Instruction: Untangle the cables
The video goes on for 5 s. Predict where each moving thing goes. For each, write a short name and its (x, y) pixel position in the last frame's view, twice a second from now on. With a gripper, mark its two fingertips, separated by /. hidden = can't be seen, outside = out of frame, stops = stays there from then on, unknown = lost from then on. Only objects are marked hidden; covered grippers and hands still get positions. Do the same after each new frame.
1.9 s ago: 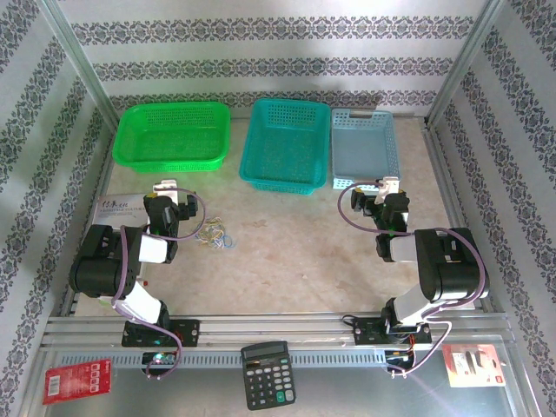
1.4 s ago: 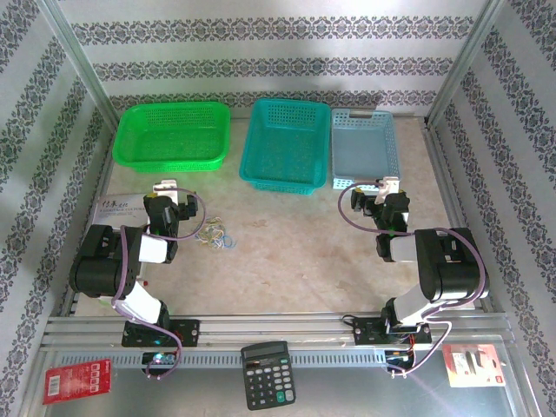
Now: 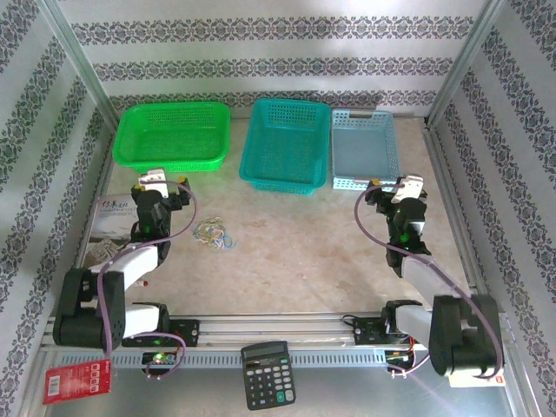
tangled cable bundle: (214, 234) (214, 234) (214, 234) (219, 237) (231, 241) (264, 245) (263, 243) (264, 240) (268, 235) (272, 231) (272, 231)
yellow cable: (211, 233) (211, 233) (211, 233) (215, 237) (227, 242) (259, 245) (258, 244) (261, 240) (269, 234) (275, 230) (275, 231)
yellow cable: (210, 232) (210, 232) (210, 232) (215, 237) (226, 242) (258, 246) (257, 245) (260, 241) (267, 235) (273, 229) (273, 229)
robot's left gripper: (147, 183)/(179, 179) (153, 175)/(183, 165) (176, 217)/(202, 205) (190, 222)/(216, 212) (219, 231)/(244, 223) (266, 221)/(291, 216) (236, 205)/(262, 198) (210, 220)/(235, 209) (212, 224)/(237, 213) (220, 226)/(243, 214) (224, 226)/(246, 214)
robot's right gripper: (378, 180)/(409, 186) (384, 173)/(403, 188) (301, 227)/(326, 228) (287, 237)/(315, 234) (299, 222)/(327, 222) (304, 216)/(331, 217) (291, 233)/(313, 233) (248, 239)/(272, 230) (289, 233)/(314, 229) (292, 240)/(308, 238) (290, 249)/(300, 247)

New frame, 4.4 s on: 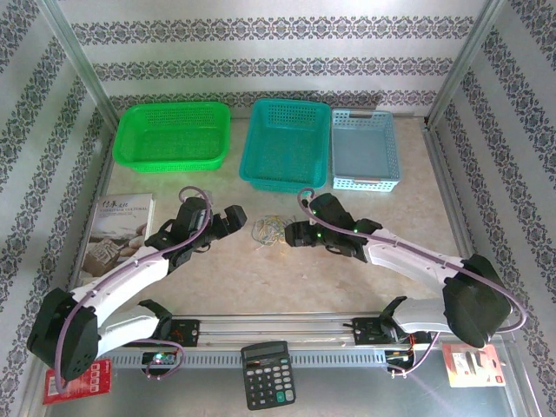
yellow cable: (275, 229) (275, 230) (275, 231) (275, 231) (275, 231) (277, 231) (278, 224) (273, 208) (264, 190) (257, 187) (282, 176)
robot's left gripper: (218, 226)/(242, 215) (223, 225)/(246, 213) (225, 227)/(248, 215) (225, 227)/(248, 215) (225, 228)/(248, 216) (226, 227)/(249, 215) (226, 224)/(249, 215) (233, 223)/(258, 223) (242, 221)/(267, 226) (244, 219)/(269, 224) (242, 207)/(267, 214)
robot's right gripper: (289, 233)/(308, 230) (292, 248)/(302, 247) (288, 249)/(296, 248) (287, 247)/(294, 246) (286, 245)/(293, 245) (289, 240)/(289, 240) (292, 217)/(293, 217) (282, 191)/(282, 191) (277, 180)/(277, 180) (278, 179)/(278, 179) (305, 163)/(305, 163)

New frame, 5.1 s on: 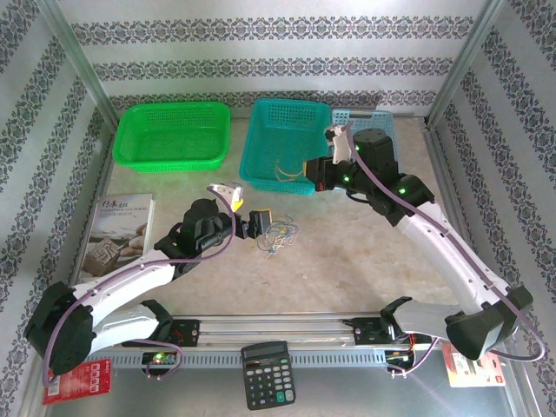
yellow cable: (287, 174) (281, 187) (288, 188) (297, 186) (314, 176) (331, 166) (344, 157) stops
robot's left gripper: (244, 201)/(269, 211) (263, 178)/(287, 203) (284, 196)/(291, 205) (285, 202)/(291, 207) (277, 205)/(291, 217) (260, 197)/(287, 212) (255, 198)/(283, 210) (244, 204)/(272, 211) (225, 222)/(253, 218) (205, 228)/(228, 215) (202, 228)/(225, 214)
robot's right gripper: (304, 166)/(305, 166) (298, 180)/(298, 180) (290, 185)/(290, 185) (314, 157)/(314, 157) (364, 122)/(364, 122) (373, 136)/(374, 136) (363, 125)/(377, 134) (327, 157)/(344, 164) (281, 227)/(298, 224) (257, 241)/(271, 239) (249, 237)/(261, 236)

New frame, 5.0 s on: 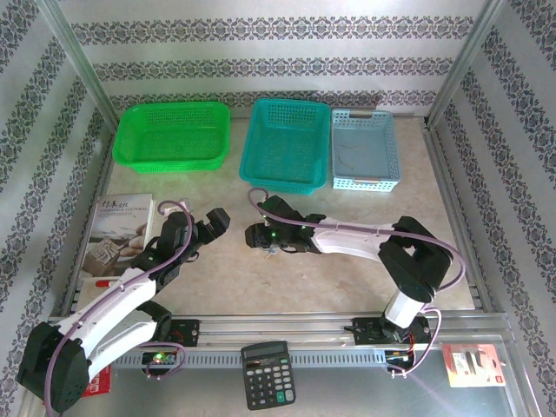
yellow cable: hidden hidden hidden (268, 225) (268, 223) (267, 219) (261, 206) (259, 196) (259, 187) (264, 191) (270, 193)
robot's left gripper: (202, 228)/(225, 215) (204, 228)/(226, 215) (218, 226)/(235, 212) (235, 217)/(244, 204) (245, 215)/(251, 206) (255, 215)/(259, 209) (258, 211)/(258, 211) (254, 205)/(254, 205) (251, 198)/(251, 198) (257, 200)/(257, 200) (265, 201)/(266, 201)
robot's right gripper: (249, 237)/(262, 236) (251, 235)/(252, 235) (257, 216)/(257, 216) (253, 215)/(253, 215) (259, 211)/(259, 212) (261, 209)/(261, 210) (271, 207)/(271, 207) (272, 203)/(273, 204) (288, 201)/(294, 204) (282, 175)/(294, 176) (272, 180)/(280, 181)

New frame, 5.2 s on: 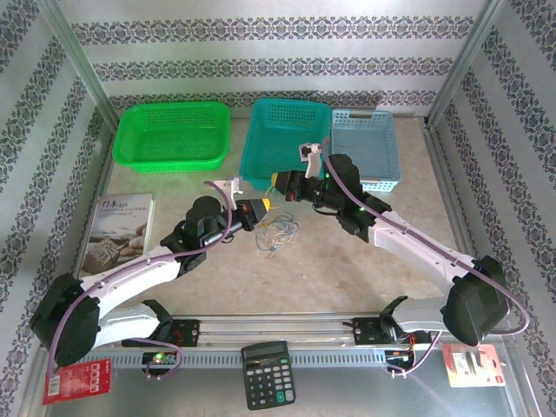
yellow cable: (272, 194) (278, 183) (285, 183) (285, 190) (288, 189) (293, 186) (299, 182) (303, 179) (325, 163) (354, 136) (360, 133)
robot's left gripper: (268, 202)/(268, 202) (254, 202)/(271, 203) (247, 202)/(268, 212) (266, 201)/(283, 217) (269, 203)/(285, 217) (274, 203)/(281, 209) (277, 210)/(278, 210) (278, 211)/(279, 211) (278, 197)/(278, 198) (276, 188)/(285, 193) (268, 187)/(282, 192)
robot's right gripper: (273, 177)/(274, 177) (285, 166)/(285, 166) (292, 162)/(292, 162) (287, 170)/(287, 170) (282, 176)/(282, 176) (280, 180)/(280, 180) (303, 159)/(303, 159) (343, 147)/(343, 147) (345, 137)/(345, 137) (371, 95)/(371, 96) (381, 96)/(381, 96)

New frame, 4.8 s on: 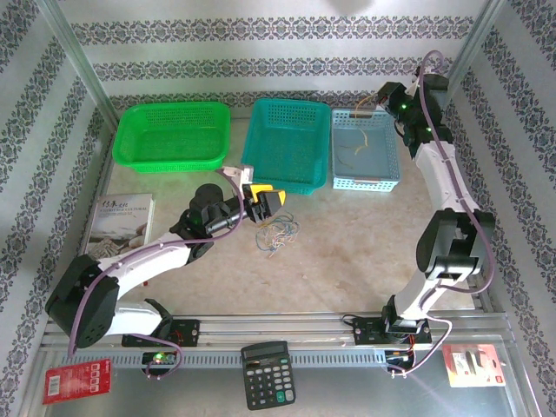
tangled cable bundle: (277, 234) (277, 234) (277, 234) (277, 234) (277, 234) (277, 235) (277, 235) (275, 240) stops
yellow cable: (361, 125) (357, 142) (354, 159) stops
robot's left gripper: (272, 188)/(284, 193) (266, 188)/(281, 194) (259, 189)/(281, 195) (244, 202)/(267, 203) (226, 224)/(250, 218) (227, 225)/(251, 219) (228, 224)/(252, 218) (228, 224)/(253, 218) (230, 225)/(254, 219) (241, 229)/(258, 225) (245, 226)/(260, 222)
robot's right gripper: (383, 89)/(383, 89) (374, 106)/(378, 110) (370, 108)/(380, 117) (317, 154)/(329, 158) (292, 230)/(305, 229) (292, 236)/(301, 236) (290, 227)/(290, 227) (278, 226)/(279, 226) (279, 232)/(280, 232) (274, 222)/(274, 222) (281, 239)/(281, 239)

